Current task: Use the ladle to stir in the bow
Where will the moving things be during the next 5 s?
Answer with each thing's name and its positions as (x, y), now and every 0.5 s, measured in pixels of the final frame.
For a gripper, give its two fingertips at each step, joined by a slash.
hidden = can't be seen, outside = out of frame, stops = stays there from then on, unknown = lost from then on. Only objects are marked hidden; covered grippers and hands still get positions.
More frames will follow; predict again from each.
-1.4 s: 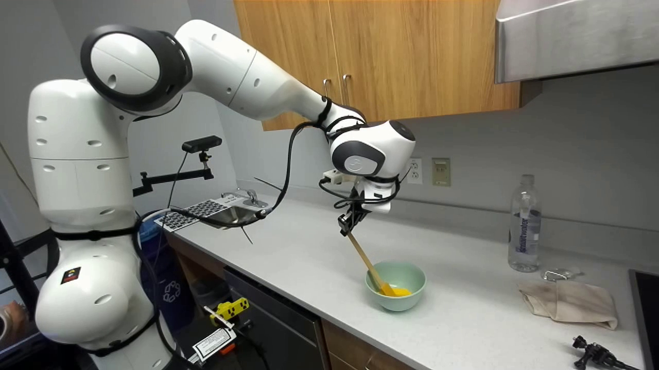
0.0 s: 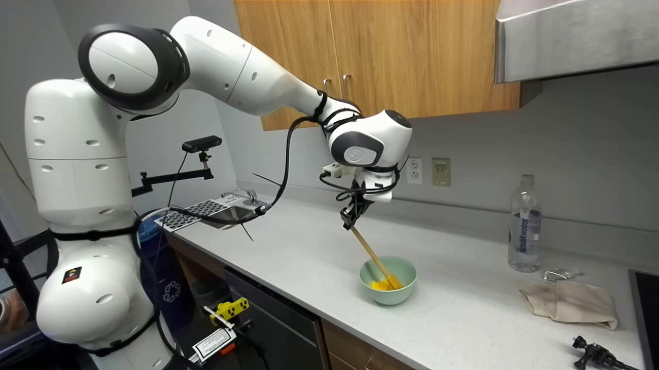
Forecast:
yellow spatula with wooden handle: (378, 262) (378, 262) (379, 261) (379, 261) (378, 260) (376, 257) (377, 254) (380, 252) (386, 254) (378, 253) (369, 248)
gripper: (346, 229)/(349, 227) (342, 227)/(345, 225) (345, 226)/(348, 224) (348, 227)/(351, 225) (346, 226)/(349, 224) (345, 221)/(348, 219) (345, 216)/(348, 214) (349, 216)/(352, 214) (353, 219)/(356, 216) (346, 218)/(350, 216) (339, 211)/(342, 209)

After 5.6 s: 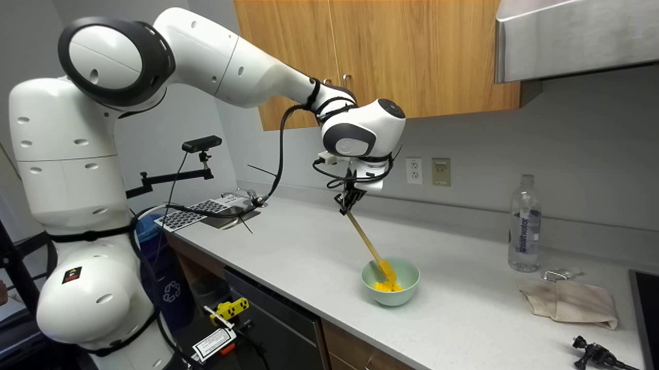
yellow spatula with wooden handle: (374, 251) (383, 251) (373, 247) (369, 247) (372, 253) (377, 261) (377, 261) (366, 265) stops
gripper: (342, 214)/(345, 212) (349, 215)/(352, 213) (343, 211)/(346, 209) (340, 209)/(343, 207) (337, 217)/(340, 215) (343, 227)/(346, 225) (344, 227)/(347, 224) (335, 230)/(347, 221) (336, 230)/(351, 216) (345, 224)/(357, 210) (350, 212)/(363, 196)

